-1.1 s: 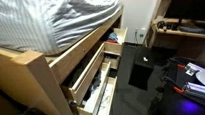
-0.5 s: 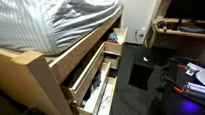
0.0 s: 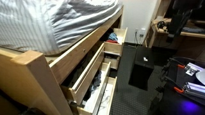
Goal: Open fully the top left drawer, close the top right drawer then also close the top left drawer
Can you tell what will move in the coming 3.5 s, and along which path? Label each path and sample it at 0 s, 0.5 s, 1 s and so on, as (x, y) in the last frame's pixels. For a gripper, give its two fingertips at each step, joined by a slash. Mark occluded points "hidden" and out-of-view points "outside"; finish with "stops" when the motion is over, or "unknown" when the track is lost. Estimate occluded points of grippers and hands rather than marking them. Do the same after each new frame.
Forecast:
gripper: (175, 34)/(169, 40) (173, 41)/(163, 46) (154, 56)/(139, 55) (149, 61)/(134, 58) (130, 74)/(115, 66) (120, 78)/(105, 69) (128, 84)/(112, 79) (117, 76)/(105, 73)

